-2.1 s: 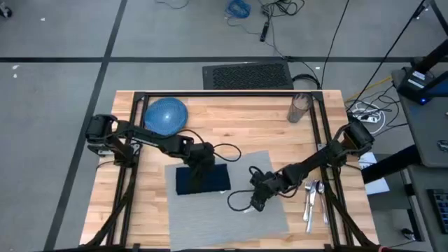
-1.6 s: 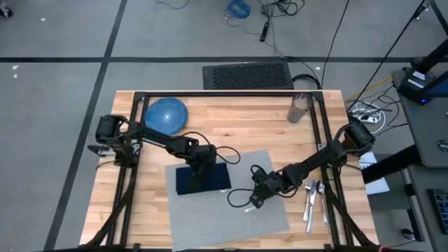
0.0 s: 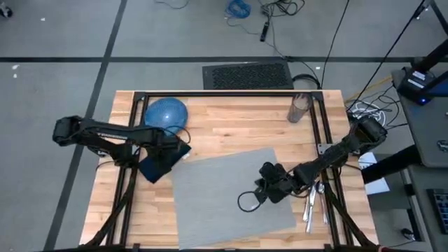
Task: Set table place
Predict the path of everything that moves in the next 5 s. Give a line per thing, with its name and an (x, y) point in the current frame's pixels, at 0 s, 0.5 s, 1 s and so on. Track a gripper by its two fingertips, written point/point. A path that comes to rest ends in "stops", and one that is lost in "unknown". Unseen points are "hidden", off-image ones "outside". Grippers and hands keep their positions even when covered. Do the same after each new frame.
dark blue folded napkin: (165, 160) (165, 160) (165, 160) (165, 169) (168, 180) (167, 181) (157, 177) (159, 176) (171, 176) (170, 176) (162, 176)
gray placemat: (230, 196) (230, 196) (230, 196) (230, 196) (230, 196) (223, 192) (209, 184) (211, 182) (221, 183) (222, 183) (215, 182)
left gripper: (167, 162)/(161, 154) (165, 161)/(160, 153) (168, 163)/(163, 156) (171, 171)/(166, 165) (176, 176)/(171, 171) (174, 173)/(170, 169) (165, 170)/(161, 166) (167, 169)/(163, 165) (176, 168)/(171, 164) (174, 168)/(170, 165) (166, 169)/(162, 165)
right gripper: (266, 189)/(269, 192) (264, 182)/(267, 185) (265, 182)/(267, 185) (265, 182)/(267, 185) (265, 182)/(267, 185) (262, 182)/(265, 185) (258, 183)/(261, 186) (262, 186)/(265, 189) (272, 189)/(275, 192) (273, 188)/(276, 191) (266, 184)/(269, 187)

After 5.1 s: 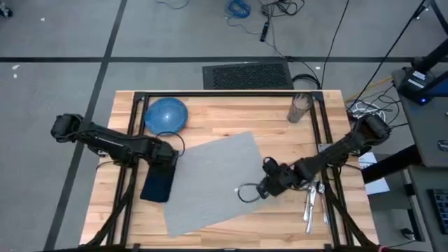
gray placemat: (212, 182) (214, 182) (216, 182) (218, 183) (218, 183) (218, 183) (219, 183) (223, 181) (225, 178) stops
left gripper: (164, 169)/(160, 165) (163, 169)/(159, 165) (162, 169)/(158, 166) (161, 169)/(157, 166) (161, 169)/(157, 166) (164, 167)/(160, 164) (177, 164)/(173, 160) (188, 160)/(185, 157) (194, 154)/(190, 150) (198, 155)/(194, 151) (199, 154)/(196, 150)
right gripper: (264, 183)/(267, 185) (266, 182)/(269, 185) (268, 182)/(271, 185) (270, 182)/(272, 185) (270, 181)/(272, 184) (270, 180)/(273, 183) (270, 181)/(273, 184) (271, 188)/(274, 190) (268, 187)/(271, 189) (255, 169)/(258, 171) (248, 146)/(251, 148)

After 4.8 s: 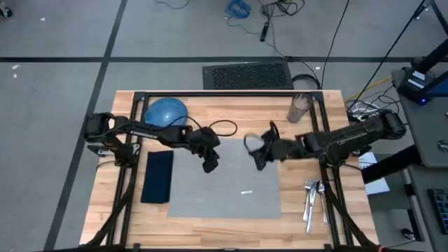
silver fork: (307, 200) (307, 200) (307, 200) (307, 200) (307, 200) (307, 200) (307, 200) (307, 200) (307, 199) (305, 197) (297, 196)
silver table knife: (311, 206) (311, 206) (311, 206) (311, 206) (311, 206) (311, 206) (311, 206) (311, 206) (311, 206) (310, 206) (300, 207)
silver spoon: (323, 202) (323, 202) (323, 202) (323, 202) (323, 202) (323, 202) (323, 202) (323, 202) (321, 202) (314, 204) (304, 209)
left gripper: (199, 155)/(196, 151) (199, 152)/(195, 148) (199, 148)/(195, 145) stops
right gripper: (248, 152)/(251, 154) (247, 137)/(250, 139) (288, 185)/(294, 188) (295, 199)/(307, 202) (298, 197)/(317, 200) (302, 199)/(324, 202) (303, 200)/(326, 202) (303, 200)/(327, 202) (305, 199)/(323, 201) (304, 199)/(316, 200) (295, 200)/(306, 201)

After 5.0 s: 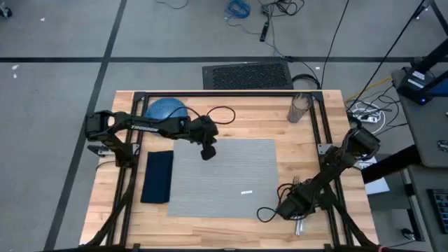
silver fork: (297, 196) (292, 195) (289, 195) stops
silver table knife: (300, 207) (295, 207) (292, 207) (292, 207) (294, 201) (297, 191) stops
left gripper: (199, 145)/(195, 141) (199, 145)/(195, 141) (199, 145)/(195, 141) (199, 145)/(195, 141) (199, 145)/(195, 141) (200, 145)/(196, 141) (204, 149)/(199, 142) (204, 159)/(199, 143) (193, 154)/(180, 125) (187, 155)/(174, 124) (181, 156)/(171, 126)
right gripper: (295, 200)/(306, 201) (290, 200)/(302, 201) (287, 202)/(299, 204) (286, 206)/(297, 209) (284, 206)/(296, 209) (283, 196)/(296, 199) (282, 188)/(297, 191) (280, 188)/(295, 191) (279, 186)/(293, 189) stops

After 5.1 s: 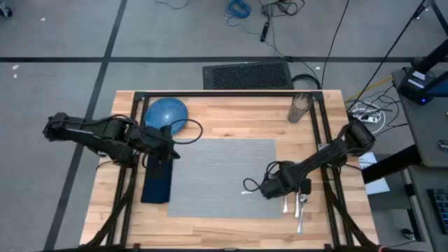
silver fork: (286, 193) (285, 193) (283, 192) hidden (195, 169) (193, 166) (190, 161) stops
left gripper: (180, 157)/(170, 127) (177, 154)/(166, 124) (175, 152)/(163, 122) stops
right gripper: (279, 185)/(291, 188) (281, 187)/(289, 188) (278, 184)/(283, 184) (253, 175)/(257, 175) (203, 166)/(207, 166) (191, 165)/(196, 164) (190, 166)/(195, 164) (190, 169)/(199, 166) (234, 184)/(245, 184) (268, 200)/(280, 203) (278, 200)/(290, 203)

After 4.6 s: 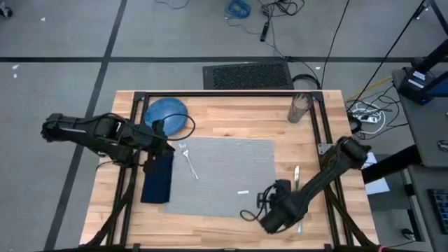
right gripper: (274, 204)/(286, 206) (279, 199)/(291, 202) (284, 194)/(297, 197) (286, 192)/(299, 195) (284, 185)/(297, 189) (297, 164)/(308, 168) (307, 155)/(318, 158) (302, 162)/(313, 166) (294, 173)/(306, 176) (291, 181)/(303, 184) (291, 187)/(303, 190)

